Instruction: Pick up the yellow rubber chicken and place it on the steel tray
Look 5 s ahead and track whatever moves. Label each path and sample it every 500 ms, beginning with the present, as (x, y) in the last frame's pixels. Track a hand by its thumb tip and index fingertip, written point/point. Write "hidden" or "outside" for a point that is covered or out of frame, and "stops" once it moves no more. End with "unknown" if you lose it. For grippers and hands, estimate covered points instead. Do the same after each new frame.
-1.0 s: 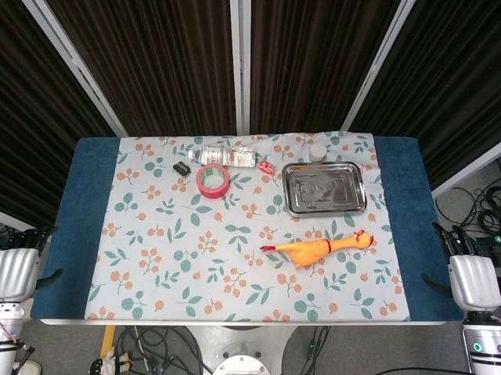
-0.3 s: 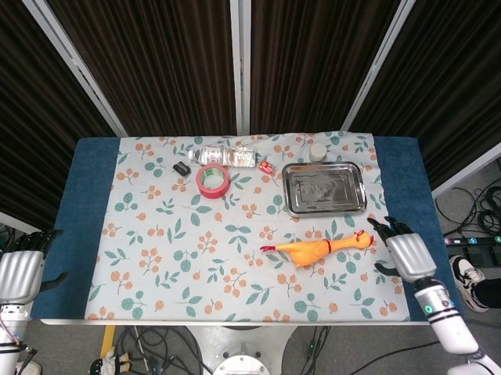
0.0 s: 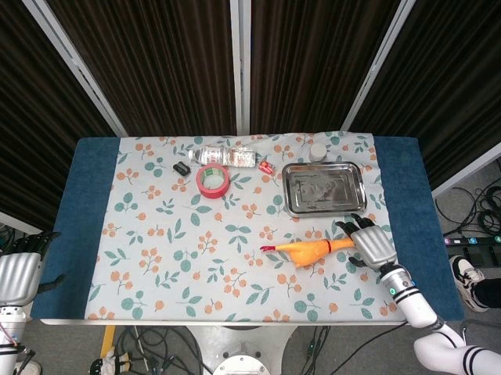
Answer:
yellow rubber chicken: (318, 249) (319, 252) (319, 247) (291, 230) (243, 208) (206, 199) (200, 200) stops
left robot hand: (65, 275)/(60, 233) (64, 276)/(59, 233) (72, 268)/(67, 226) (115, 234)/(114, 191) (157, 220)/(155, 171) (179, 227)/(177, 177) (193, 223)/(185, 179) (189, 220)/(183, 182) (186, 213)/(178, 191) (185, 215)/(178, 189) (184, 212)/(175, 187)
right robot hand: (349, 259)/(336, 223) (338, 255)/(333, 242) (341, 247)/(335, 235) (313, 231)/(306, 218) (265, 207)/(258, 195) (226, 201)/(221, 187) (219, 202)/(214, 189) stops

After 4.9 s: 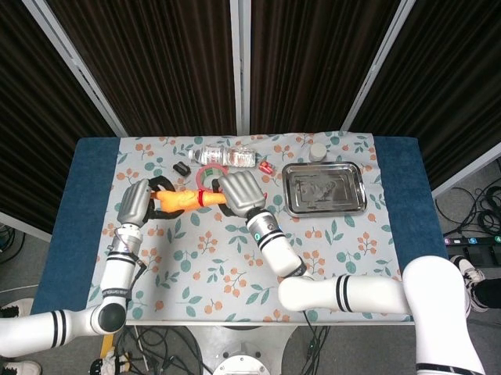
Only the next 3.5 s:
yellow rubber chicken: (200, 198) (202, 201) (203, 201) (206, 201) (227, 200) (277, 189) (315, 182) (318, 185)
left robot hand: (183, 211)/(175, 190) (186, 216)/(176, 174) (186, 214)/(176, 182) (186, 214)/(173, 179) (176, 219)/(159, 168) (152, 223)/(132, 171) (135, 223)/(112, 174) (130, 222)/(106, 173)
right robot hand: (218, 205)/(214, 191) (221, 205)/(217, 193) (221, 206)/(217, 193) (225, 205)/(221, 192) (247, 203)/(243, 190) (296, 195)/(294, 183) (331, 192)/(333, 180) (334, 197)/(335, 184)

